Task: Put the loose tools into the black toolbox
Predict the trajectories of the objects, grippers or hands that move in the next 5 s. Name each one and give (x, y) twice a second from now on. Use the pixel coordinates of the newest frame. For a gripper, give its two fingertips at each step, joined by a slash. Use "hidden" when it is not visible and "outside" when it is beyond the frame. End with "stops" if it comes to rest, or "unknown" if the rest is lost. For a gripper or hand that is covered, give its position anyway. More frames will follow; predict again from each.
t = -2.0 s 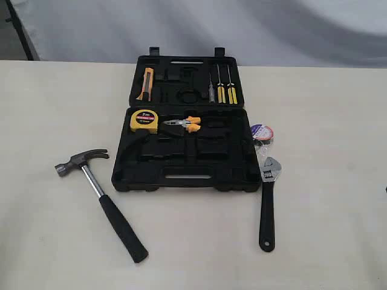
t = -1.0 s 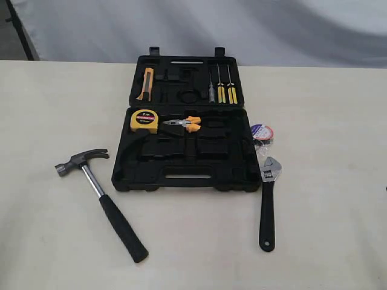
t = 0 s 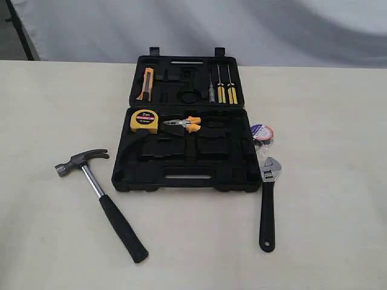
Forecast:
wrapped electrical tape roll: (262, 134) (262, 134) (263, 134) (264, 134) (265, 134) (268, 131) (247, 76) (194, 82) (189, 92) (188, 93) (189, 95)
robot's right gripper: outside (366, 143)/(367, 143) (281, 121)/(313, 119) (255, 135)/(288, 126) (254, 137)/(288, 125) (258, 132)/(280, 124) (246, 61)/(272, 56) (182, 78)/(205, 72) (179, 90)/(199, 84) (178, 91)/(196, 84) (179, 94)/(197, 88)

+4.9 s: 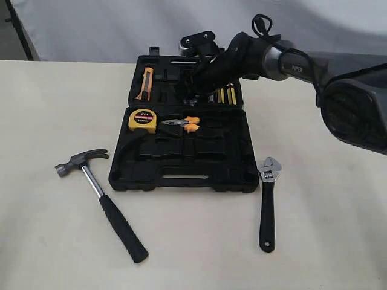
robot's right gripper: (179, 94)/(197, 87) (175, 94)/(206, 85) (205, 57)/(226, 52) (198, 76)/(198, 76) (189, 87)/(189, 87) (187, 96)/(187, 96) (189, 92)/(189, 92) (229, 49)/(229, 49) (278, 68)/(278, 68) (242, 162)/(259, 158) (261, 192)/(291, 187)

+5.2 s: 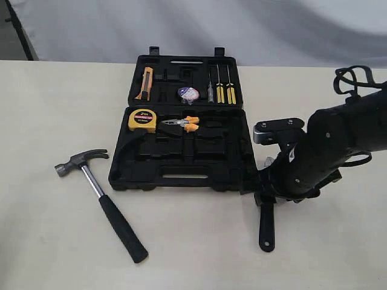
black-handled adjustable wrench: (268, 202) (302, 202) (324, 210) (319, 212) (318, 211) (318, 206) (321, 190) (317, 196) (317, 196) (310, 193) (275, 179)
robot's right gripper: (260, 197)/(288, 192) (287, 196)/(305, 193) (316, 212)/(331, 203) (306, 213)/(334, 192) (299, 190)/(335, 181) (300, 189)/(317, 185) (316, 153)/(317, 152) (308, 154)/(308, 154) (284, 149)/(322, 153) (288, 158)/(308, 158) (272, 128)/(292, 124)

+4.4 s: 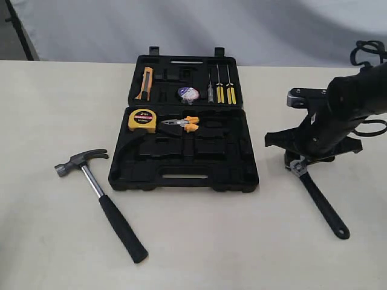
black-handled adjustable wrench: (317, 196) (282, 182) (248, 168) (213, 155) (206, 150) (201, 143) (195, 145) (192, 140) (188, 139) stops
robot's right gripper: (287, 158)/(307, 159) (282, 133)/(302, 131) (219, 123)/(236, 115) (173, 136)/(188, 126) (164, 136)/(177, 125) (160, 132)/(172, 119) (155, 133)/(167, 120) (152, 135)/(163, 123) (154, 127)/(155, 125) (153, 126)/(153, 126) (180, 135)/(180, 135)

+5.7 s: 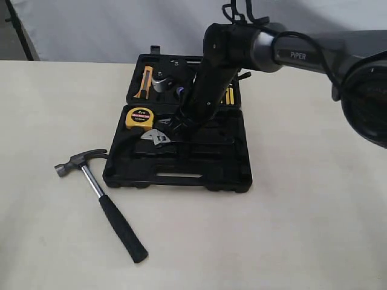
black-handled claw hammer: (103, 203) (103, 203) (103, 203) (103, 203) (103, 203) (103, 203) (103, 203) (107, 202) (125, 188) (184, 124) (188, 131)
robot's right gripper: (186, 138)/(186, 138) (188, 138)/(188, 138) (194, 133)/(194, 133) (196, 144)/(196, 144) (196, 149)/(196, 149) (183, 131)/(183, 131) (106, 157)/(123, 143) (71, 178)/(92, 160) (75, 194)/(82, 188) (145, 123)/(149, 117) (155, 144)/(157, 138)

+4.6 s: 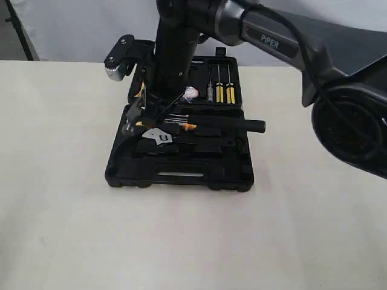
black-handled claw hammer: (193, 120) (187, 134) (181, 147) (184, 154) stops
robot's right gripper: (154, 122)/(157, 115) (154, 146)/(155, 139) (147, 151)/(148, 144) (149, 160)/(151, 153) (152, 170)/(154, 144) (153, 117)/(154, 111) (174, 153)/(174, 153) (176, 159)/(176, 159) (158, 150)/(158, 150) (161, 163)/(162, 163) (161, 157)/(161, 157)

